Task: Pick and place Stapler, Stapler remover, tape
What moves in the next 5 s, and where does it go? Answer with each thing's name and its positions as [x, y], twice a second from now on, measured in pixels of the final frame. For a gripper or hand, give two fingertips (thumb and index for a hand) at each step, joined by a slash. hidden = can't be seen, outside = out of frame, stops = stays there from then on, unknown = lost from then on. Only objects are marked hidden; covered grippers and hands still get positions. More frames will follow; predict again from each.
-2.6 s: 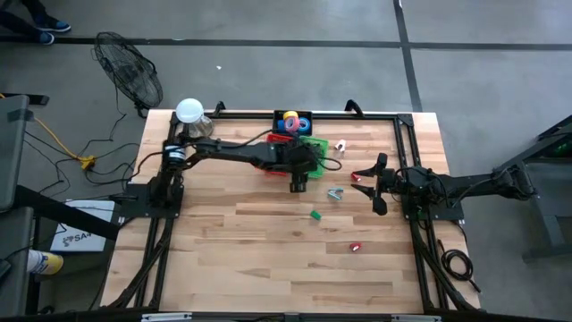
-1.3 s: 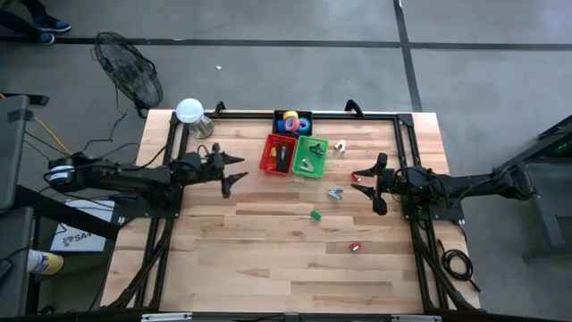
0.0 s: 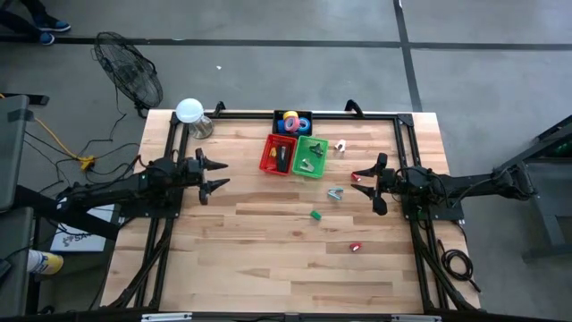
hand on the right: outside outside outside outside outside outside outside outside [380, 313]/[397, 313] [369, 307]/[387, 305] [365, 300]/[384, 302]
robot's right gripper: [351, 185]/[352, 174] [351, 185]/[352, 174] [351, 185]/[352, 174] [351, 185]/[352, 174] [352, 181]/[353, 172] [354, 172]/[358, 165] [349, 152]/[355, 146] [347, 142]/[346, 132] [347, 141]/[341, 134] [345, 144]/[338, 137] [349, 139]/[341, 132]

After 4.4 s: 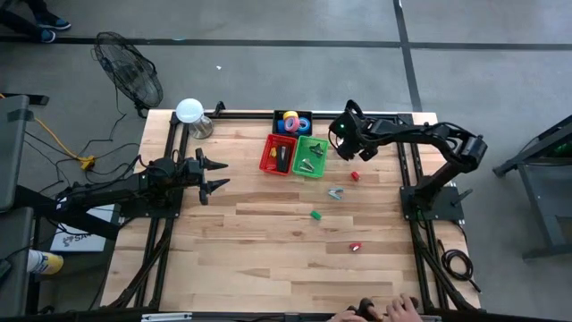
hand on the left: [359, 320]/[366, 319] [348, 320]/[358, 313] [343, 320]/[354, 313] [337, 320]/[349, 312] [336, 320]/[346, 313] [334, 320]/[345, 314] [335, 320]/[345, 316] [335, 320]/[345, 319] outside outside outside
hand on the right: [370, 309]/[388, 306] [366, 301]/[384, 302] [362, 299]/[381, 300] [356, 299]/[374, 298] [353, 303]/[371, 300] [355, 305]/[370, 303] [359, 309]/[374, 308] [363, 314]/[377, 314] outside outside outside
robot's right gripper: [346, 142]/[339, 136] [348, 140]/[341, 133] [350, 142]/[340, 134] [347, 145]/[336, 137] [343, 150]/[333, 143] [343, 152]/[334, 146] [341, 152]/[334, 146] [337, 149]/[334, 146] [328, 150]/[326, 146] [308, 161]/[307, 156] [308, 157]/[309, 152]

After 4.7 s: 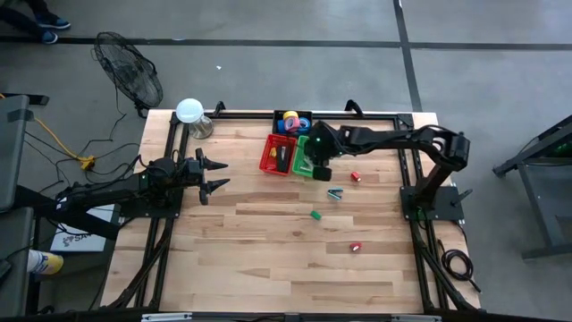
robot's right gripper: [308, 159]/[309, 154] [308, 158]/[309, 153] [308, 157]/[310, 148] [307, 159]/[310, 146] [322, 165]/[325, 152] [329, 186]/[333, 173] [330, 195]/[334, 183] [330, 196]/[335, 181] [332, 200]/[337, 183] [334, 203]/[340, 188] [334, 202]/[338, 190]

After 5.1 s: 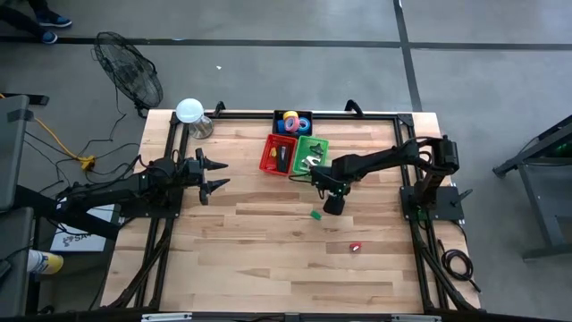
robot's right gripper: [334, 202]/[337, 191] [337, 200]/[338, 194] [328, 186]/[329, 181] [315, 168]/[316, 163] [309, 163]/[310, 157] [308, 166]/[311, 154] [318, 158]/[326, 146] [345, 165]/[355, 154] [350, 178]/[359, 168] [350, 184]/[360, 175] [352, 183]/[357, 178]

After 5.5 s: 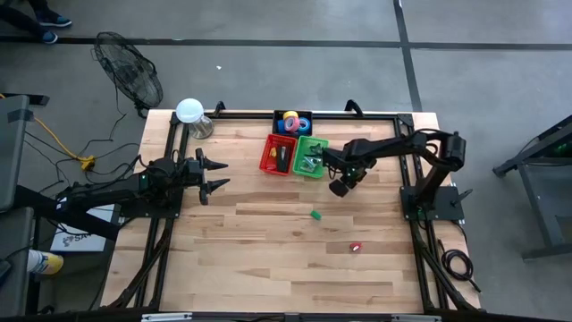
robot's right gripper: [351, 184]/[353, 182] [333, 178]/[335, 175] [297, 166]/[299, 162] [272, 161]/[273, 158] [269, 162]/[271, 158] [270, 160]/[274, 150] [284, 168]/[289, 157] [306, 185]/[312, 175] [314, 206]/[321, 197] [312, 219]/[318, 209] [312, 221]/[318, 212]

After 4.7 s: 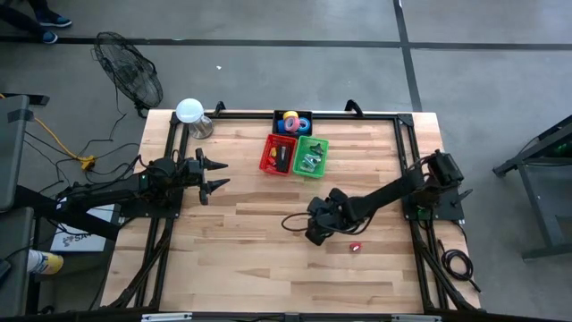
robot's right gripper: [312, 220]/[318, 210] [312, 220]/[317, 213] [309, 217]/[310, 214] [289, 191]/[290, 187] [277, 163]/[279, 160] [272, 158]/[276, 155] [273, 161]/[279, 155] [293, 186]/[297, 178] [335, 220]/[335, 210] [360, 244]/[358, 234] [367, 251]/[364, 237]

